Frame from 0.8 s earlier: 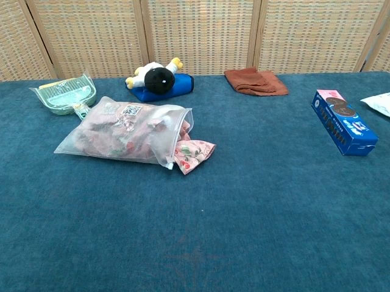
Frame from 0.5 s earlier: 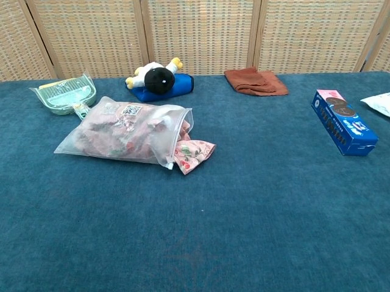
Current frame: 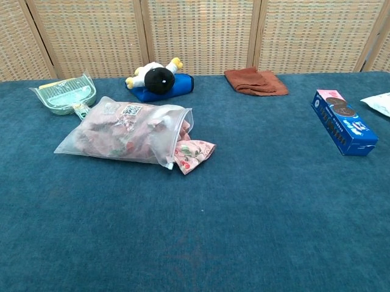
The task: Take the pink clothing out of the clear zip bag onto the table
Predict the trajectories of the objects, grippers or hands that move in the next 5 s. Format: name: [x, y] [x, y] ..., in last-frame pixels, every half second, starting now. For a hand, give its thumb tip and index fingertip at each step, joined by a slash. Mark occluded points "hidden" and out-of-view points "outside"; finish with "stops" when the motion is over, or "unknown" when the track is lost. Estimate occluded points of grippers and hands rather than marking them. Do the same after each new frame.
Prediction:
clear zip bag: [129, 133] [129, 133] [129, 133] [128, 132] [136, 109] [174, 73] [230, 71] [261, 71] [272, 67] [279, 63] [271, 67]
pink floral clothing: [140, 136] [140, 136] [140, 136] [139, 134] [147, 110] [186, 73] [241, 71] [268, 71] [276, 67] [281, 64] [274, 68]
left robot hand: outside [48, 132]/[80, 71] [92, 146]/[124, 96] [112, 143]/[130, 106] [133, 125]/[137, 90] [169, 99]/[158, 52] [218, 101]/[204, 53] [245, 103]/[230, 56] [255, 98]/[240, 50] [260, 91]/[244, 43] [251, 94]/[235, 45]
right robot hand: outside outside outside outside outside outside [374, 26]/[388, 13] [329, 38]/[345, 15] [318, 52]/[328, 22] [318, 61]/[322, 28] [309, 60]/[309, 28]

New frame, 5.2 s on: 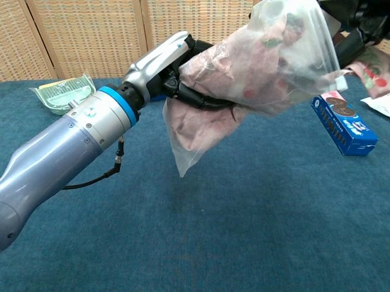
clear zip bag: [253, 75] [210, 116] [257, 174] [266, 177] [269, 178] [269, 179] [277, 180] [278, 176] [253, 153] [138, 115] [49, 122]
pink floral clothing: [262, 78] [231, 123] [272, 181] [278, 183] [280, 185] [280, 185] [284, 185] [284, 181] [267, 161] [256, 131] [260, 163]
left robot hand: [234, 104]/[223, 55] [186, 134]/[187, 82] [138, 181]/[167, 122] [136, 161]/[170, 116] [175, 173]/[204, 143] [190, 185]/[225, 151] [198, 183]/[234, 153] [196, 175]/[231, 149] [174, 155]/[204, 125] [72, 104]/[94, 75] outside
right robot hand: [296, 79]/[286, 43] [286, 122]/[270, 86] [310, 170]/[295, 142] [325, 175]/[307, 147] [329, 176]/[311, 149] [328, 176]/[310, 149] [334, 174]/[315, 149] [336, 172]/[318, 146] [329, 151]/[318, 128] [346, 117]/[332, 100] [352, 105]/[342, 88]

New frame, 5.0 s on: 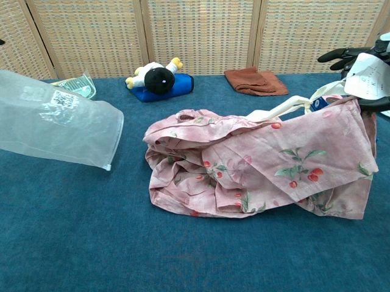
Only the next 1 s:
clear zip bag: [49, 122] [3, 123] [3, 137]
pink floral clothing: [260, 163] [266, 160] [261, 172]
right robot hand: [352, 105]/[342, 88] [363, 100]/[353, 82] outside

